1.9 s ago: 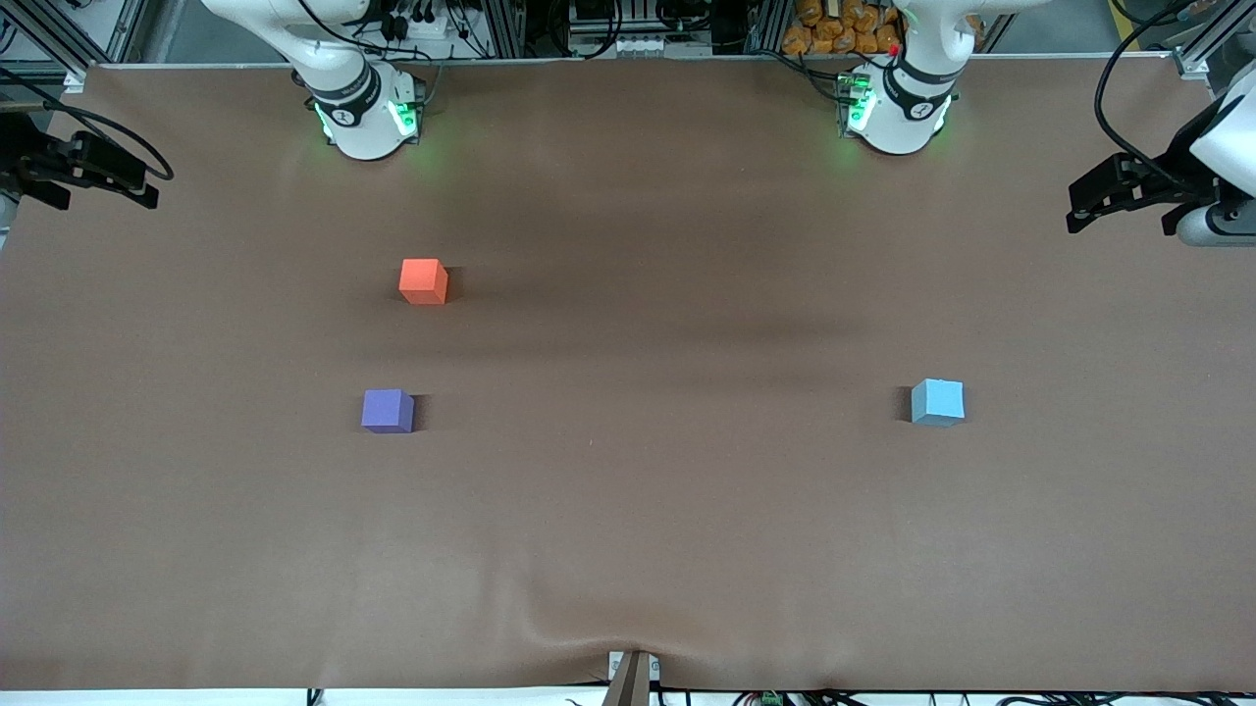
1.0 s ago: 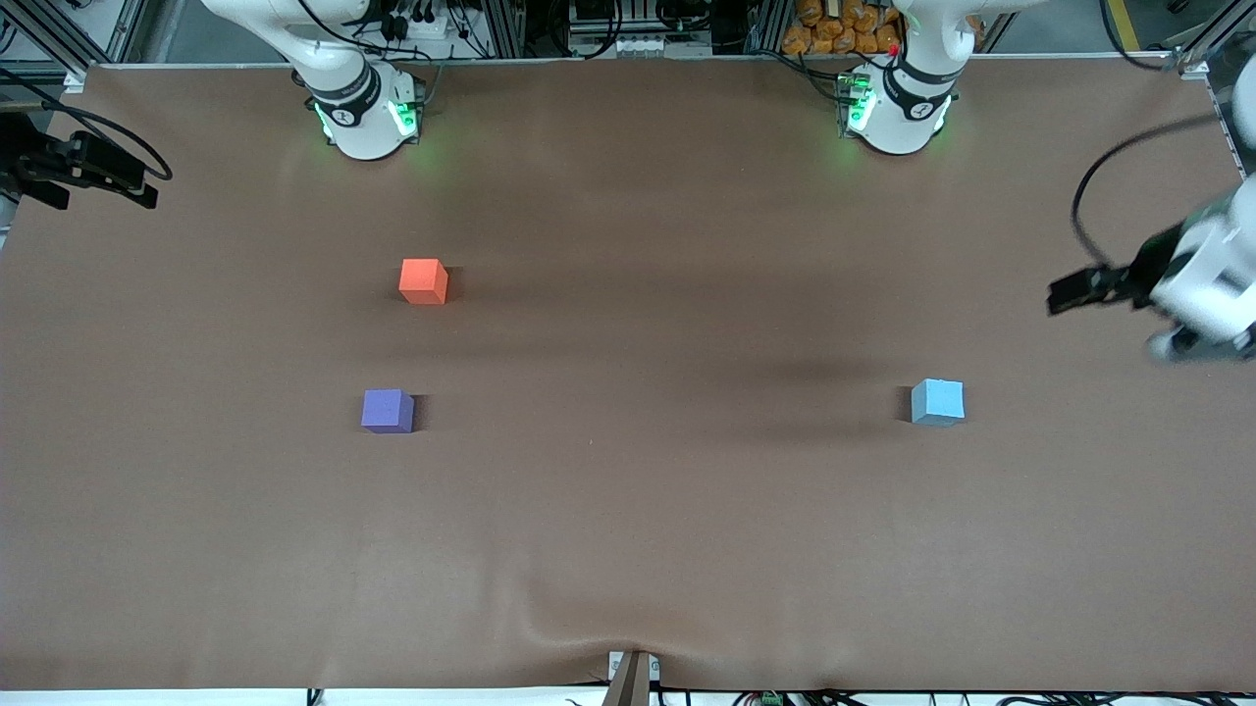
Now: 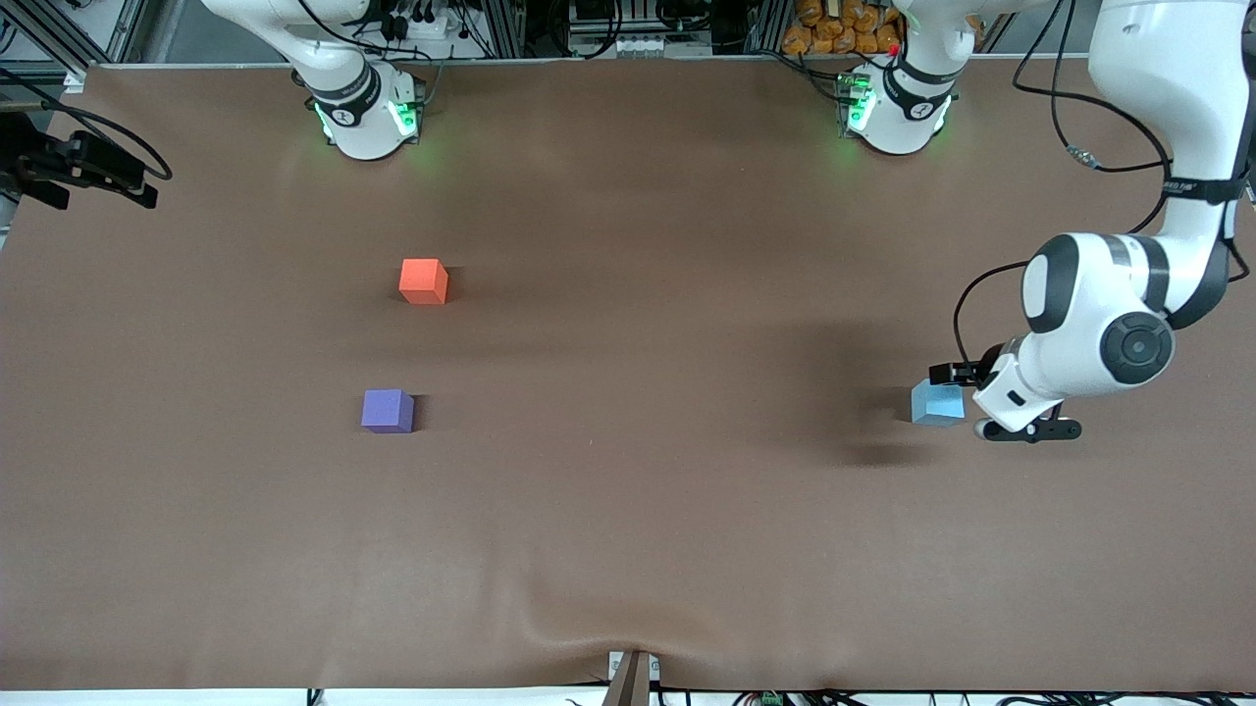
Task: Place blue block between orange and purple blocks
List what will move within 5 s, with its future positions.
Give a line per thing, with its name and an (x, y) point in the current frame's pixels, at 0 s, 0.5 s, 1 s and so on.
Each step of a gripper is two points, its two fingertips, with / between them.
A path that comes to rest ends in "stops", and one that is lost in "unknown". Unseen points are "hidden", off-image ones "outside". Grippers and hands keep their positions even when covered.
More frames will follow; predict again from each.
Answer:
robot's left gripper: (937, 379)/(993, 378) (922, 396)/(976, 395) (915, 401)/(966, 401) (920, 410)/(952, 410) (873, 391)/(906, 390) (721, 360)/(753, 356) (608, 332)/(637, 330) (598, 332)/(634, 330) (604, 363)/(661, 354) (819, 433)/(882, 407) (1001, 425)/(1069, 408)
robot's right gripper: (70, 201)/(152, 200) (70, 201)/(152, 200) (70, 201)/(152, 200) (71, 200)/(153, 199) (71, 200)/(153, 199) (73, 201)/(154, 200) (85, 214)/(164, 213) (123, 251)/(197, 250) (215, 282)/(280, 277) (403, 277)/(464, 283) (522, 303)/(578, 304)

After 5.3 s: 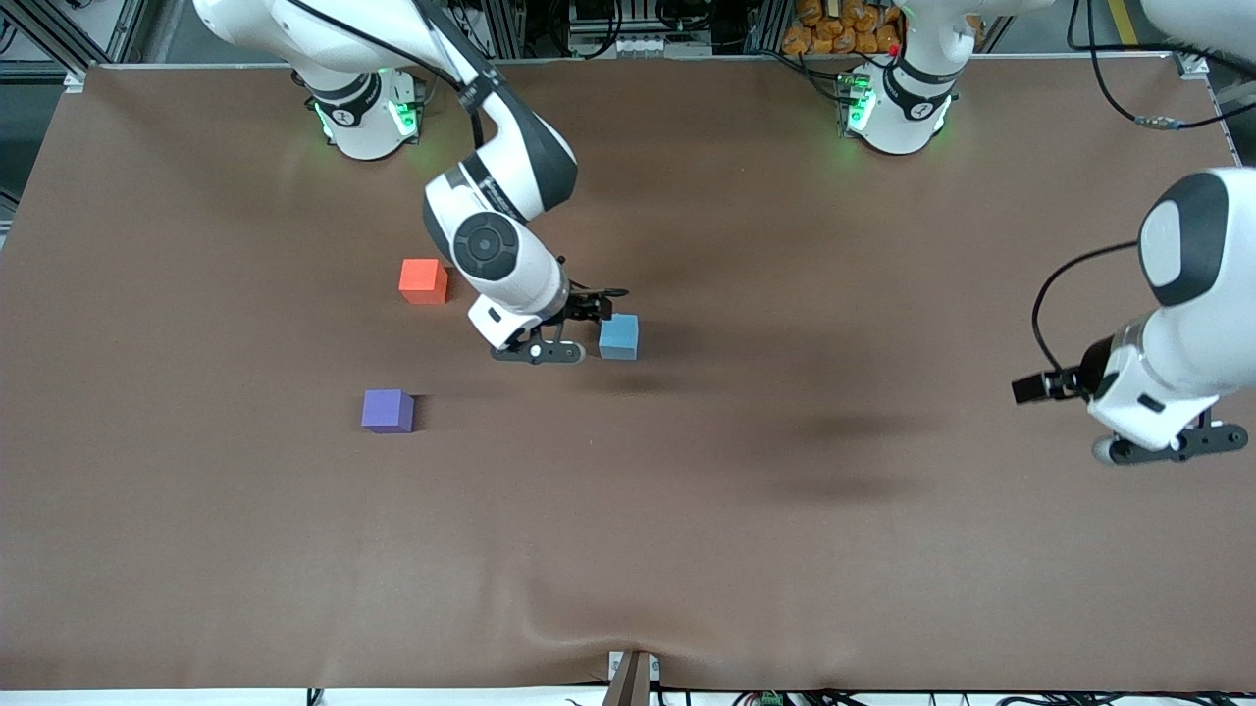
light blue block: (618, 337) (618, 337) (618, 337) (609, 340) (546, 347) (429, 342) (418, 344) (407, 347) stops
robot's left gripper: (1022, 395)/(1093, 384) (1007, 314)/(1082, 314) (979, 258)/(1059, 269) (991, 246)/(1074, 255) (1025, 230)/(1109, 236) (1055, 220)/(1140, 226) (1058, 221)/(1144, 227) (1055, 227)/(1143, 233) (1046, 239)/(1135, 246) stops
robot's right gripper: (544, 319)/(597, 319) (585, 336)/(635, 336) (594, 330)/(644, 332) (609, 332)/(638, 333) (533, 325)/(565, 328) (408, 332)/(437, 332) (387, 335)/(414, 335) (394, 339)/(420, 339) (378, 330)/(425, 329) (292, 334)/(353, 328) (159, 278)/(232, 273)

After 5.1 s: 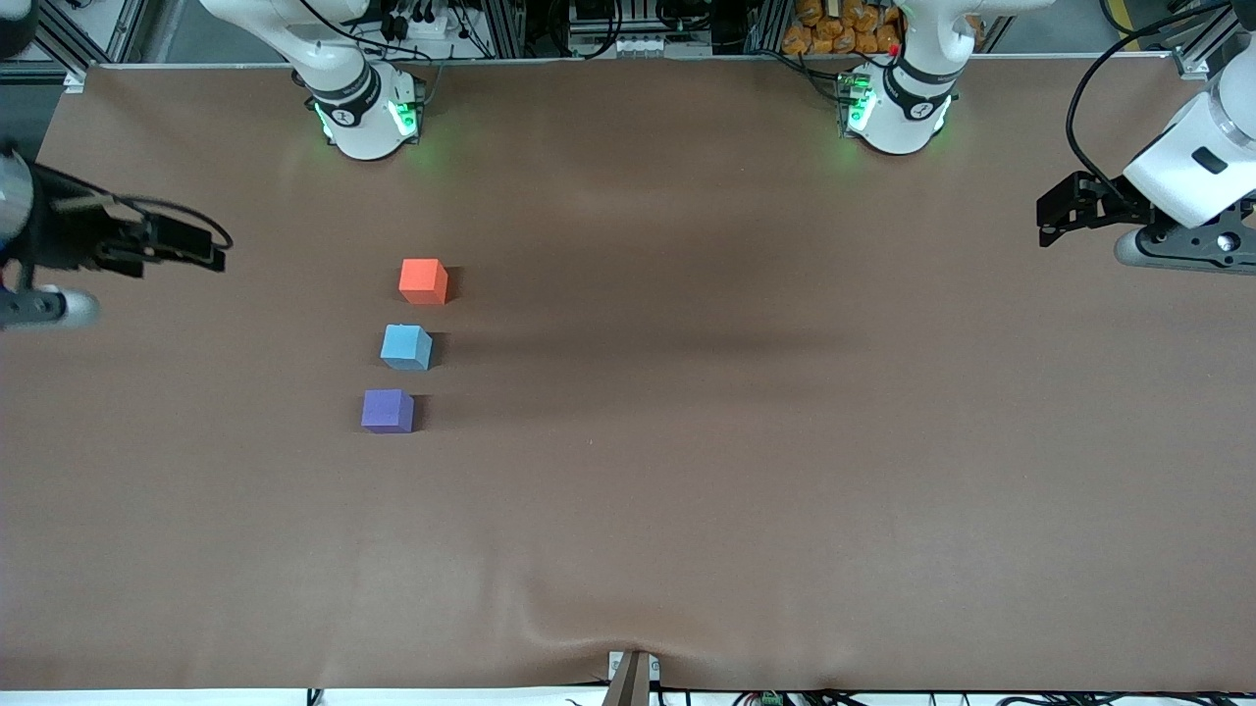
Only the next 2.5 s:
robot's right gripper: (144, 267)/(219, 262) (144, 238)/(223, 233) (127, 233)/(208, 226) (119, 229)/(201, 221) (118, 228)/(199, 221) (109, 224)/(190, 219)

